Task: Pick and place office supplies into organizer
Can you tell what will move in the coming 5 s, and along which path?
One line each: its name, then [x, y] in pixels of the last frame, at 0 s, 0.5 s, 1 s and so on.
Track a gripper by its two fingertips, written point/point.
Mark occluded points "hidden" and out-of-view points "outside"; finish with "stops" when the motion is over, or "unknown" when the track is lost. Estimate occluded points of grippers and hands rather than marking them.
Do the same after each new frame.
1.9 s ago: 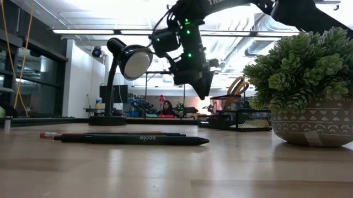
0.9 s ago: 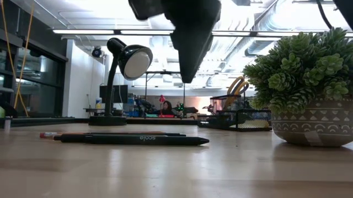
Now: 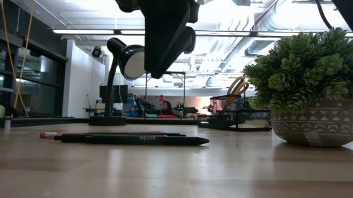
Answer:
robot's right gripper: [149, 72]/[155, 78] [167, 74]/[167, 81] [169, 73]/[164, 79] [165, 76]/[159, 82] [150, 75]/[148, 80] [142, 74]/[144, 80] [122, 68]/[128, 76] [111, 63]/[119, 72] [102, 58]/[111, 67] [101, 57]/[110, 67] [99, 57]/[109, 67]

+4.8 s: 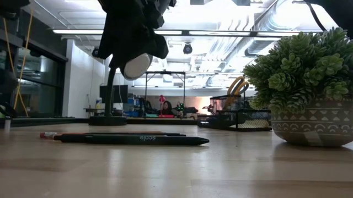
robot's right gripper: [100, 57]/[110, 67] [99, 57]/[109, 67] [106, 61]/[115, 70] stops

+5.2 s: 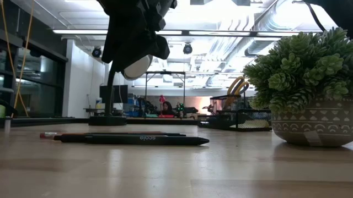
robot's right gripper: [105, 61]/[114, 70] [104, 61]/[114, 70] [104, 61]/[113, 70] [103, 60]/[113, 69] [102, 60]/[112, 69] [101, 59]/[111, 68] [101, 59]/[111, 68] [101, 59]/[110, 68] stops

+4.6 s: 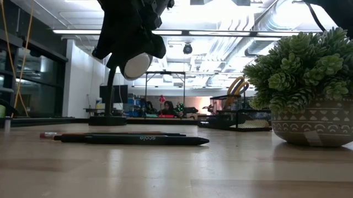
robot's left gripper: outside outside outside outside outside outside [2, 3]/[2, 3] outside outside [27, 1]/[27, 1] outside
robot's right gripper: [98, 57]/[107, 66] [98, 58]/[108, 67] [99, 59]/[108, 67] [101, 62]/[110, 70] [60, 21]/[71, 37] [54, 5]/[63, 22] outside/[61, 1] outside outside outside outside

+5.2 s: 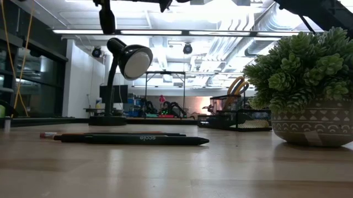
orange pencil: hidden hidden hidden [196, 50] [203, 66] [213, 68] [219, 81] [222, 93] [219, 103] stops
robot's left gripper: outside/[28, 0] outside outside [82, 8]/[75, 12] [91, 15]/[88, 18] [111, 6]/[112, 8] outside outside outside outside [123, 2]/[123, 0]
robot's right gripper: outside outside [142, 16]/[143, 17] [182, 37]/[182, 37] [192, 51]/[193, 50] [202, 51]/[203, 51] [210, 64]/[211, 64] [216, 78]/[216, 78] [213, 79]/[218, 80] [191, 48]/[195, 52] [184, 35]/[182, 41]

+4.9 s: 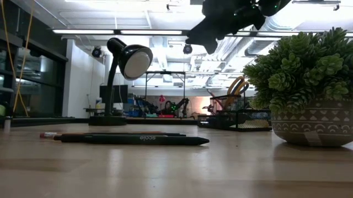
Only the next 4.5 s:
orange pencil with red eraser: [105, 134] [105, 134] [105, 134] [105, 134] [105, 134] [105, 134] [105, 134] [103, 135] [99, 125] [102, 131]
robot's left gripper: outside [114, 8]/[114, 6] [117, 12]/[116, 10] [114, 14]/[113, 13] stops
robot's right gripper: [186, 35]/[184, 41] [175, 67]/[172, 72] [163, 84]/[159, 88] [165, 112]/[160, 113] [160, 114]/[155, 113] [163, 126]/[158, 126] [162, 132]/[156, 131] [161, 133]/[158, 133] [165, 146]/[165, 146] [156, 131]/[156, 131]

